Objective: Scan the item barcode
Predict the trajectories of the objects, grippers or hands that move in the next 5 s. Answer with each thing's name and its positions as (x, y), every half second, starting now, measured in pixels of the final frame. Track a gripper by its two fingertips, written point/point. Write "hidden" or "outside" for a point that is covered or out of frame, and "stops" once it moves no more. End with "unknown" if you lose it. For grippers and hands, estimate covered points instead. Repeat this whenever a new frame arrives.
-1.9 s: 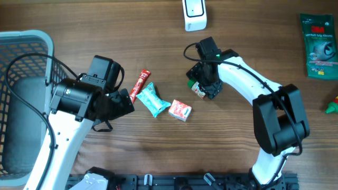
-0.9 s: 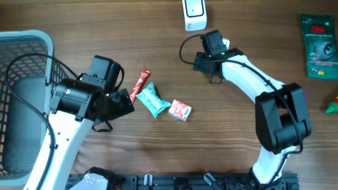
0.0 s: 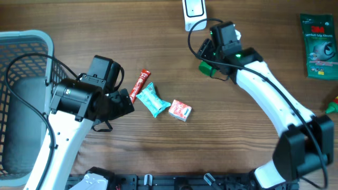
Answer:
small jar with green lid: (209, 66) hidden (209, 74) (210, 72) hidden hidden hidden (208, 100) (207, 103) (211, 102) (210, 70)
robot's right gripper: (200, 49)/(215, 58) (190, 61)/(202, 68) (196, 58)/(218, 70) (203, 56)/(225, 68) (203, 67)/(224, 77) (206, 71)/(224, 80) (195, 96)/(212, 107) (195, 98)/(212, 109) (193, 105)/(211, 114) (197, 104)/(216, 110) (196, 69)/(215, 76)

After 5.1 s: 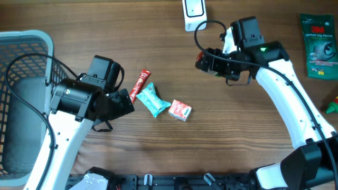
small jar with green lid: (210, 64) (207, 27) (200, 7) (205, 8) hidden hidden hidden hidden hidden hidden (337, 63)
robot's right gripper: (197, 64)/(217, 70) (195, 25)/(213, 29) outside/(206, 0) (198, 7)/(217, 12) (312, 29)/(329, 44) (334, 64)/outside outside (271, 38)/(292, 60) (228, 87)/(252, 107) (181, 110)/(193, 123) (178, 111)/(186, 120)

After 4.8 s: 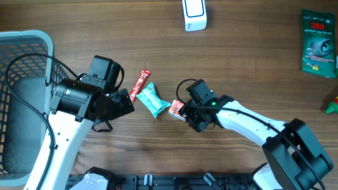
small red tissue pack: (180, 110) (180, 100) (180, 100) (179, 130) (182, 108) (183, 83) (189, 50) (189, 16) (186, 4) hidden (305, 56)
robot's right gripper: (180, 113)/(189, 123) (180, 115)/(181, 115) (186, 102)/(187, 101) (184, 130)/(184, 129) (183, 126)/(183, 124) (184, 87)/(184, 87) (189, 54)/(189, 55) (182, 16)/(182, 17) (182, 9)/(182, 10) outside/(232, 1) (306, 49)/(306, 51)

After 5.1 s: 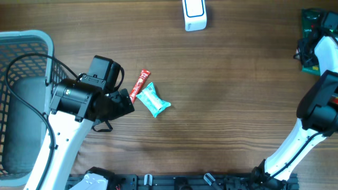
teal wipes packet: (153, 100) (153, 100) (153, 100) (160, 98) (178, 95) (196, 91) (196, 92) (209, 98) (219, 100) (219, 101) (204, 105)
robot's right gripper: (304, 53)/(306, 61) (303, 39)/(317, 63) (191, 71)/(209, 70) (145, 97)/(159, 86) (156, 96)/(157, 95) (201, 87)/(202, 88) (195, 82)/(208, 91) (202, 94)/(207, 95) (208, 92)/(227, 88) (207, 106)/(224, 99) (218, 102)/(218, 102)

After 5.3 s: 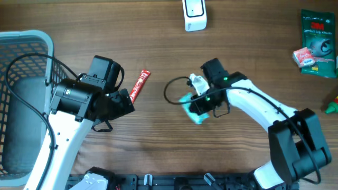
teal wipes packet: (194, 108) (179, 105) (189, 99) (203, 94) (205, 96) (208, 97) (208, 97) (206, 95) (207, 95) (209, 96) (212, 98)
robot's right gripper: (191, 110)/(191, 109) (180, 103)/(180, 103) (184, 99)/(185, 99) (202, 80)/(209, 88) (207, 85)/(207, 86) (201, 80)/(221, 89) (223, 101)/(223, 102) (204, 69)/(209, 69) (208, 88)/(209, 88) (200, 84)/(212, 96) (203, 85)/(222, 91)

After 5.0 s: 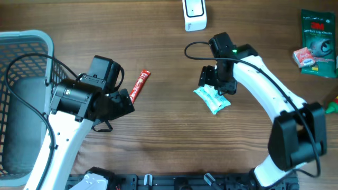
teal wipes packet: (212, 98) (212, 97) (212, 96) (212, 96) (206, 108) (200, 121) (194, 133) (200, 103) (211, 48) (205, 9) (199, 4)
robot's right gripper: (203, 85)/(222, 91) (227, 90)/(249, 110) (210, 102)/(221, 118) (215, 105)/(215, 105) (215, 112)/(216, 112) (205, 133)/(205, 132) (202, 134)/(202, 134) (205, 112)/(206, 112) (223, 48)/(224, 47) (212, 1)/(213, 1) outside

